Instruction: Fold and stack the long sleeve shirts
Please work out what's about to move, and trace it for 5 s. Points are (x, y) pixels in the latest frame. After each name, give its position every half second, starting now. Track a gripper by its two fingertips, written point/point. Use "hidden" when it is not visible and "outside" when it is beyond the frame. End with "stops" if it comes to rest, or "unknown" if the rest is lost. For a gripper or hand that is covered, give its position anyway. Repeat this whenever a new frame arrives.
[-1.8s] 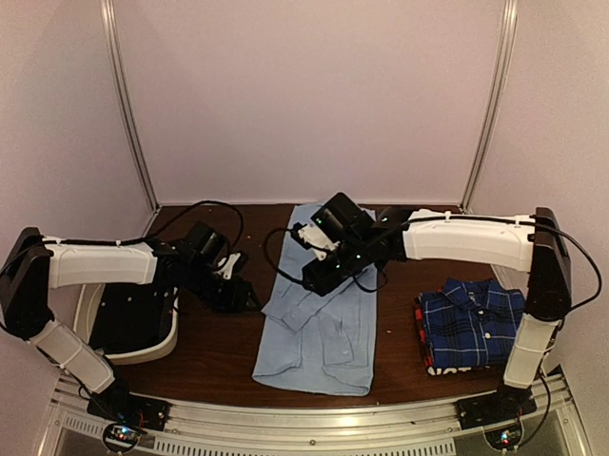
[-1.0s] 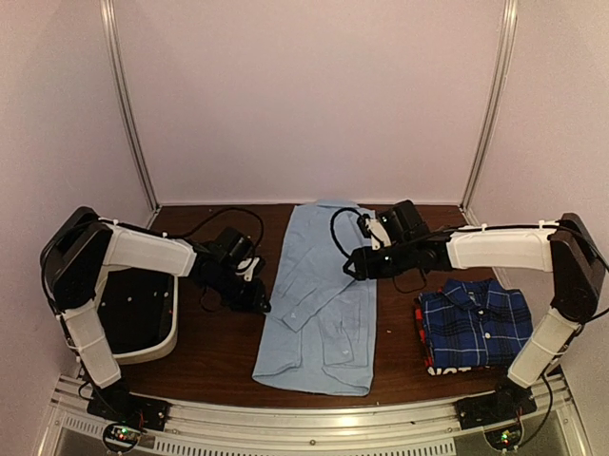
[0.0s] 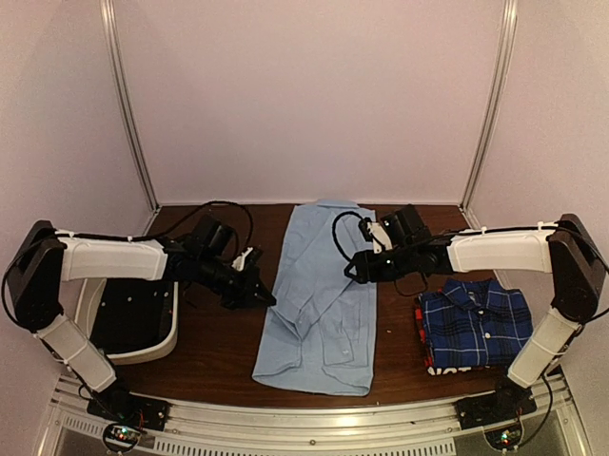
robot's left gripper: (275, 303)/(275, 303) (267, 335)/(267, 335) (265, 337)/(268, 336) (253, 316)/(268, 314) (267, 306)/(280, 304) (268, 305)/(281, 303) (270, 296)/(283, 293) (255, 308)/(268, 306) (250, 318)/(263, 316) (251, 314)/(264, 314) (254, 310)/(267, 309)
robot's right gripper: (345, 273)/(361, 272) (349, 270)/(365, 270) (346, 269)/(362, 268) (327, 236)/(339, 237) (324, 227)/(331, 230) (324, 229)/(331, 232) (327, 222)/(335, 225) (333, 255)/(340, 258) (340, 248)/(349, 252) (370, 260)/(383, 264) (377, 246)/(388, 250)

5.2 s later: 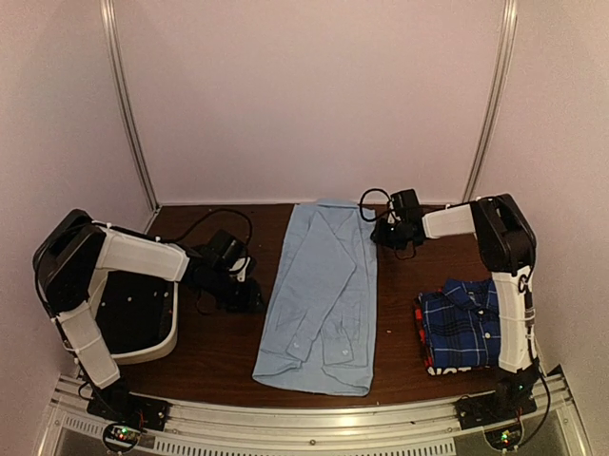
robot's left gripper: (253, 309)/(265, 307) (245, 307)/(258, 305) (242, 306)/(255, 304) (242, 304)/(256, 302) (240, 323)/(254, 320) (241, 334)/(254, 332) (246, 349)/(259, 346) (242, 359)/(255, 356) (236, 355)/(249, 352) (241, 352)/(255, 348) (252, 358)/(264, 354)
robot's right gripper: (372, 237)/(381, 240) (350, 224)/(359, 227) (349, 227)/(363, 231) (362, 224)/(381, 229) (362, 269)/(382, 273) (368, 298)/(386, 300) (371, 336)/(387, 337) (374, 331)/(392, 335) (372, 342)/(391, 346) (378, 342)/(395, 347) (373, 351)/(388, 356)

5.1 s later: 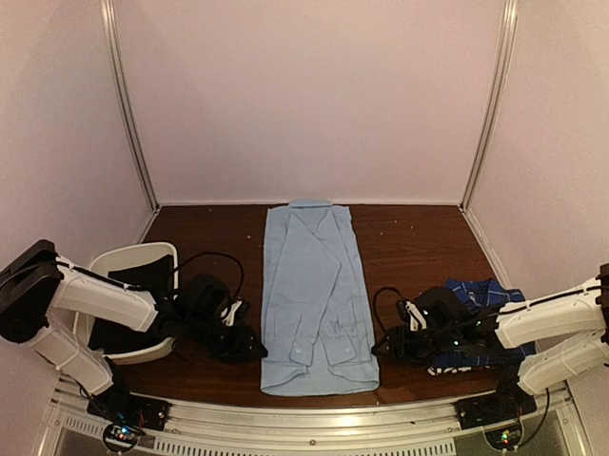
light blue long sleeve shirt: (315, 303) (315, 303) (315, 303) (311, 310) (310, 303) (311, 286) (311, 268) (311, 259) stops
robot's left gripper: (255, 358)/(267, 354) (263, 360)/(270, 357) (265, 366)/(266, 365) (261, 372)/(261, 372) (260, 355)/(260, 355) (270, 289)/(270, 289) (270, 283)/(270, 283) (269, 275)/(270, 275) (256, 260)/(269, 249) (263, 267)/(277, 260) (269, 272)/(282, 265)
robot's right gripper: (372, 352)/(387, 357) (364, 354)/(376, 358) (364, 358)/(371, 361) (366, 368)/(366, 368) (362, 341)/(362, 341) (354, 276)/(354, 276) (350, 272)/(350, 272) (352, 265)/(352, 265) (352, 245)/(365, 255) (342, 280)/(347, 281) (331, 287)/(333, 287)

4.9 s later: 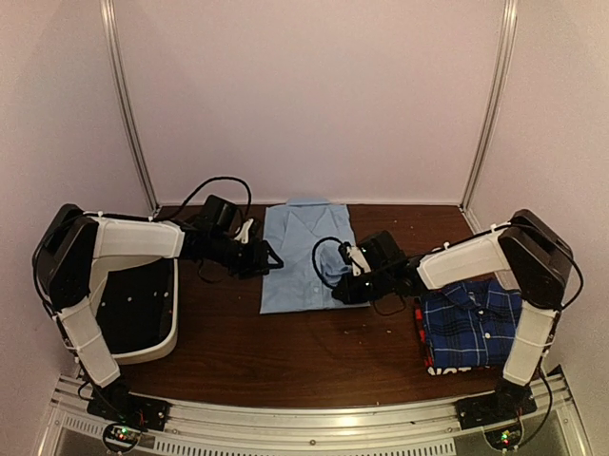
robot's left gripper: (269, 271)/(282, 265) (268, 269)/(281, 263) (268, 270)/(281, 264) (268, 267)/(281, 261) (266, 266)/(279, 260) (263, 266)/(276, 260) (262, 266)/(276, 260) (261, 267)/(274, 261) (261, 270)/(273, 264) (262, 271)/(275, 265) (285, 248)/(297, 243)
robot's right gripper: (333, 294)/(336, 293) (328, 244)/(332, 245) (335, 229)/(345, 231) (334, 263)/(338, 263) (311, 261)/(316, 262) (311, 245)/(322, 249) (331, 223)/(344, 227) (298, 264)/(305, 264) (305, 260)/(313, 262) (329, 245)/(336, 248) (339, 245)/(346, 249)

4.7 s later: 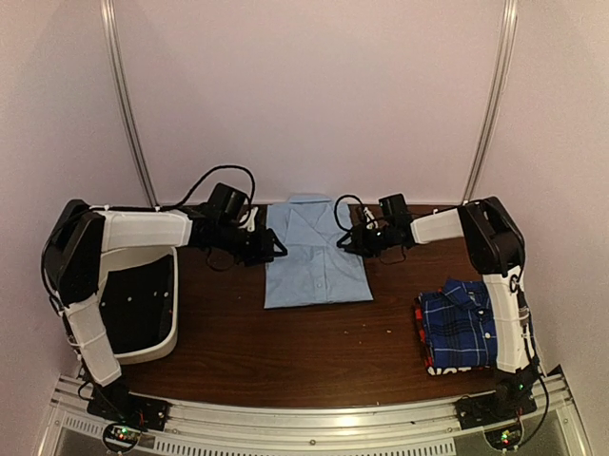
light blue long sleeve shirt: (313, 255) (313, 255) (310, 252) (310, 252) (309, 253) (309, 253) (309, 253) (309, 253) (310, 255) (310, 267) (308, 288)
robot's left gripper: (274, 259)/(287, 253) (279, 256)/(290, 251) (272, 251)/(284, 246) (253, 246)/(266, 240) (249, 291)/(262, 286) (253, 295)/(264, 290) (255, 305)/(265, 300) (257, 305)/(266, 301) (264, 304)/(264, 304) (256, 326)/(256, 326) (245, 339)/(245, 339)
robot's right gripper: (338, 245)/(345, 249) (340, 239)/(348, 244) (334, 239)/(344, 242) (348, 269)/(359, 271) (358, 295)/(367, 295) (360, 296)/(369, 297) (358, 295)/(366, 297) (357, 297)/(364, 298) (360, 299)/(360, 299) (363, 316)/(363, 316) (368, 335)/(368, 335)

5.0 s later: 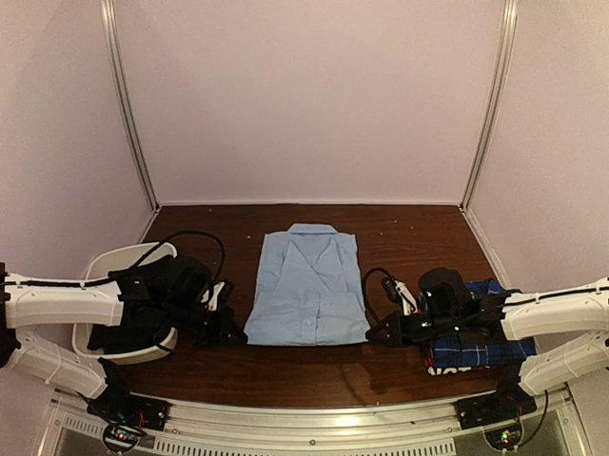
light blue long sleeve shirt: (307, 290) (308, 272) (309, 255) (310, 276) (312, 298) (310, 303) (306, 296) (306, 295) stops
robot's left gripper: (245, 339)/(245, 339) (245, 294)/(245, 294) (271, 226)/(271, 226) (270, 254)/(270, 254) (258, 278)/(258, 278) (257, 260)/(257, 260) (226, 253)/(243, 247) (270, 280)/(276, 279) (263, 309)/(267, 308) (268, 286)/(272, 285) (263, 265)/(265, 265)
robot's right gripper: (368, 336)/(368, 336) (362, 289)/(362, 289) (348, 230)/(348, 230) (349, 252)/(349, 252) (367, 278)/(367, 278) (358, 261)/(358, 261) (354, 246)/(366, 249) (313, 262)/(323, 260) (300, 263)/(311, 262) (316, 249)/(328, 248) (330, 251)/(340, 251)

